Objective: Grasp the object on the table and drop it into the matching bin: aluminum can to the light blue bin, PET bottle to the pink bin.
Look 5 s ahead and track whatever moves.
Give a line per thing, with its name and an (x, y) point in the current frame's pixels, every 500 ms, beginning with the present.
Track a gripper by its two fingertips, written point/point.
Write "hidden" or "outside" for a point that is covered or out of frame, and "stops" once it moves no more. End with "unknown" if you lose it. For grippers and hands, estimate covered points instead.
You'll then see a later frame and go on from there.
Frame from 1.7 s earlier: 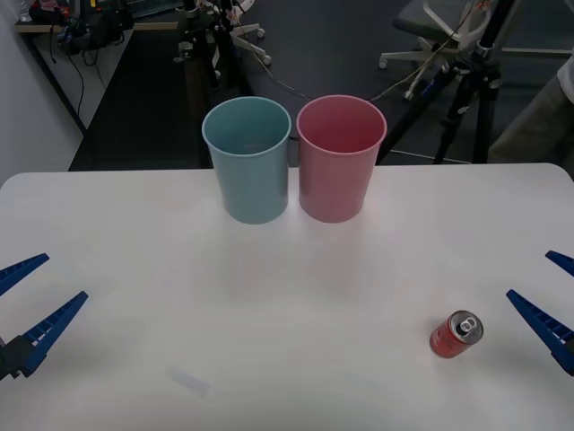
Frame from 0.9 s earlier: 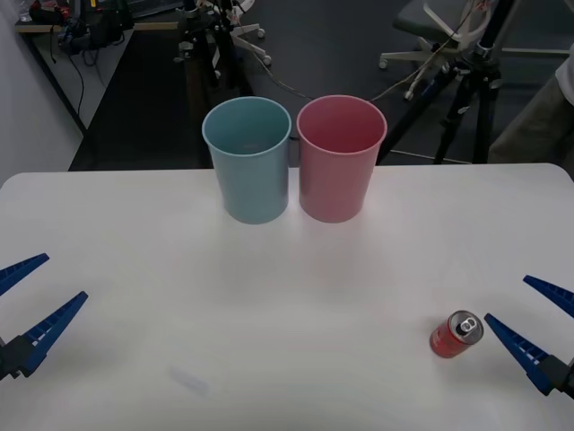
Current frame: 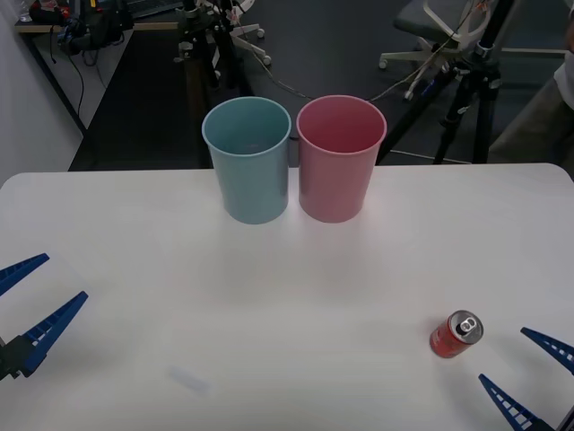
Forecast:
red aluminum can: (457, 334) (457, 334) (457, 334) (457, 334) (457, 334) (455, 334) (453, 333) (459, 314) (446, 283) (395, 242) (343, 190)
right gripper: (481, 376)/(522, 330) (465, 381)/(507, 338) (449, 367)/(492, 328) (429, 352)/(473, 314) (418, 340)/(461, 305) (424, 335)/(456, 309) (432, 330)/(452, 316) (438, 310)/(457, 298) (424, 278)/(443, 265) (372, 237)/(394, 223) (320, 186)/(342, 172)

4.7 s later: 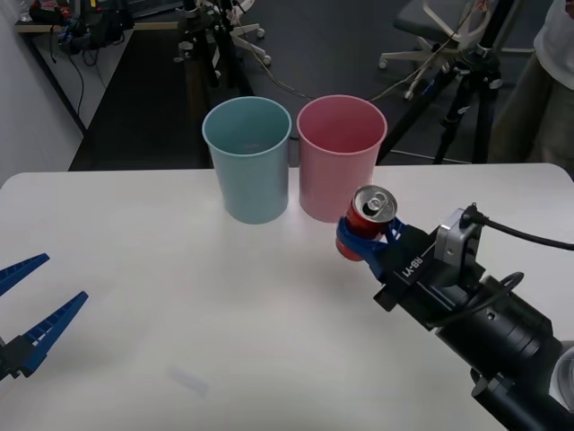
red aluminum can: (366, 223) (322, 162) (278, 101) (250, 77) (240, 76) (240, 77) (250, 131) hidden hidden hidden hidden
right gripper: (343, 218)/(365, 204) (299, 158)/(322, 144) (256, 97)/(278, 84) (229, 72)/(252, 64) (221, 75)/(245, 66) (221, 75)/(245, 66) (208, 77)/(257, 59) (203, 78)/(263, 58) (222, 90)/(285, 69) (294, 140)/(353, 110) (398, 214)/(447, 173)

